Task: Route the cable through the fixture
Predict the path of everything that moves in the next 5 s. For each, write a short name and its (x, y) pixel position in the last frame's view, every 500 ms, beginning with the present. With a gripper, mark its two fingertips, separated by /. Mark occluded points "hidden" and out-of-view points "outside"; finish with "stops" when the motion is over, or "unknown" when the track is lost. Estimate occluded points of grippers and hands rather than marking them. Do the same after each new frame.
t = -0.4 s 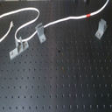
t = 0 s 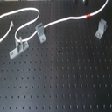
white cable with red mark: (49, 25) (48, 24) (48, 24) (48, 24) (47, 22) (47, 21) (47, 20) stops
robot gripper: outside outside outside (109, 7)/(110, 6) (103, 8)/(105, 7) (97, 9)/(99, 8) (91, 10)/(93, 9) (94, 13)/(96, 12) (96, 16)/(98, 14) (96, 17)/(98, 16) (96, 18)/(98, 16)

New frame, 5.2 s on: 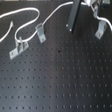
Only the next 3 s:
robot gripper: (95, 18)/(97, 16) (93, 18)/(95, 17) (91, 18)/(93, 17) (93, 20)/(95, 18) (90, 20)/(92, 18) (91, 19)/(93, 17) (93, 18)/(95, 17)

